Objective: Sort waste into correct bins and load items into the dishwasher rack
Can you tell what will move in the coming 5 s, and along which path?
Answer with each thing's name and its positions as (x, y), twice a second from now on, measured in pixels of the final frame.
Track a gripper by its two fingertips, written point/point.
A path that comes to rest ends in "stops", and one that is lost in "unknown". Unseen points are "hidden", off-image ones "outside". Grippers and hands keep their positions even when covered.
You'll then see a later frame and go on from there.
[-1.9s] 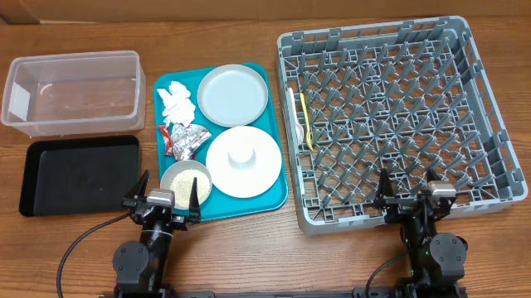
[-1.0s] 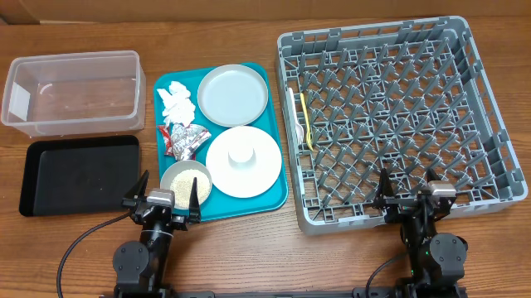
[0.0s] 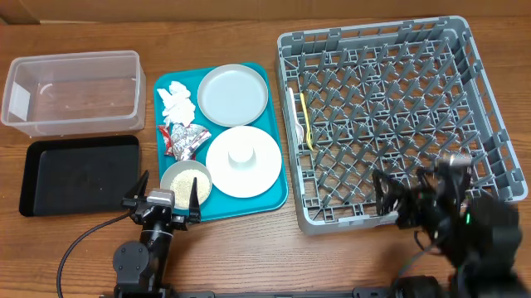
white cup: (241, 155) (241, 155) (241, 155) (241, 155) (241, 155) hidden hidden hidden hidden hidden (443, 96)
robot's right gripper: (374, 172)/(416, 169) (313, 142)/(349, 139) (240, 168)/(275, 154) (223, 149)/(257, 136) (231, 156)/(265, 141) (229, 150)/(266, 136) (226, 169)/(259, 153) (229, 157)/(255, 145) (239, 161)/(261, 150) (262, 108)/(291, 98) (431, 68)/(459, 80)

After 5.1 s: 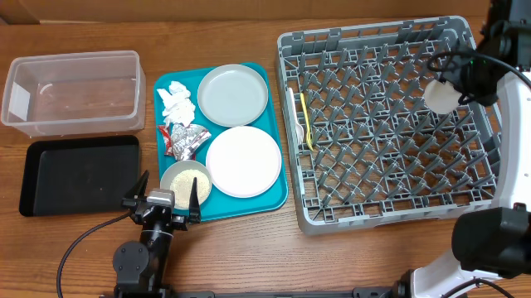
white cup: (443, 96) (432, 120) (425, 126) hidden (427, 118) stops
pale pink plate: (244, 161) (244, 161) (244, 161) (244, 161) (244, 161) (244, 161) (243, 163) (240, 157) (244, 158) (247, 142) (251, 112)
robot's right gripper: (443, 77)/(469, 90) (432, 104)/(454, 117) (426, 93)/(457, 111) (265, 136)/(289, 130) (243, 146)/(263, 135) (248, 140)/(263, 127) (252, 142)/(262, 131) (264, 131)/(264, 130) (270, 133)/(270, 133) (271, 117)/(271, 117) (281, 100)/(281, 100)

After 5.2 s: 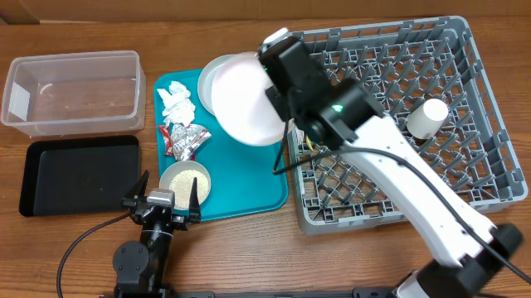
pale pink plate: (253, 99) (351, 60) (428, 52) (424, 60) (431, 60) (432, 60) (432, 60) (433, 60) (440, 66) (422, 61) (398, 52)
robot's right gripper: (293, 80)/(293, 80) (424, 51)/(424, 51) (481, 59)/(481, 59) (468, 53)/(468, 53) (473, 54)/(473, 54) (446, 58)/(453, 57) (397, 72)/(411, 72) (398, 73)/(407, 72) (411, 65)/(411, 65) (394, 39)/(394, 39) (380, 45)/(380, 45)

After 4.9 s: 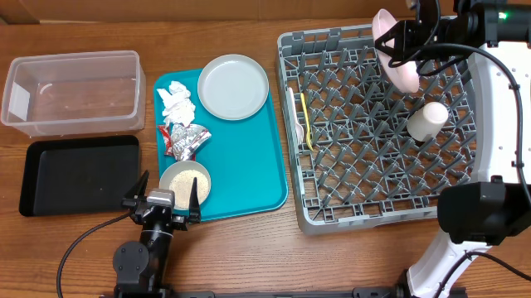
pale pink plate: (396, 51) (406, 56) (402, 68) (403, 73) (404, 74) (404, 74) (405, 74) (407, 75) (407, 75) hidden hidden
grey plate: (233, 87) (233, 87) (233, 87) (233, 87) (233, 87) (233, 85) (236, 83) (247, 70) (248, 37) (299, 35) (345, 59)
robot's right gripper: (377, 45)/(377, 45) (395, 45)/(395, 45) (383, 44)/(398, 47) (317, 52)/(342, 30) (237, 102)/(259, 83) (230, 127)/(241, 107) (244, 118)/(247, 113) (245, 105)/(245, 105) (226, 79)/(226, 79) (286, 87)/(287, 87) (358, 84)/(358, 84)

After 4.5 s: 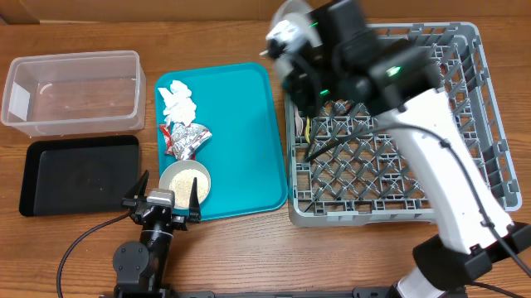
grey plate: (299, 35) (345, 59) (376, 74) (383, 79) (383, 83) (385, 76) hidden (383, 68) stops
robot's right gripper: (286, 87)/(287, 87) (358, 84)/(358, 84) (368, 95)/(368, 95) (372, 98)/(382, 87) (380, 58)/(387, 55) (382, 100)/(382, 100) (382, 103)/(386, 104) (295, 140)/(318, 140) (289, 160)/(310, 161) (271, 129)/(296, 124) (239, 146)/(266, 131)

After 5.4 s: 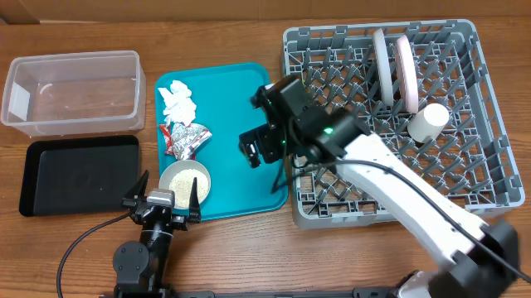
robot's left gripper: (149, 172)/(194, 179) (149, 172)/(194, 179) (149, 172)/(194, 179) (149, 172)/(194, 179) (149, 172)/(194, 179) (149, 172)/(194, 179) (149, 172)/(194, 179) (149, 172)/(195, 179) (166, 173)/(207, 182) (123, 148)/(172, 143) (165, 98)/(204, 93)
robot's right gripper: (242, 148)/(279, 131) (301, 125)/(352, 108) (276, 138)/(321, 124) (271, 139)/(316, 124) (291, 133)/(340, 119) (320, 146)/(371, 130) (356, 146)/(414, 130) (362, 145)/(422, 130) stops

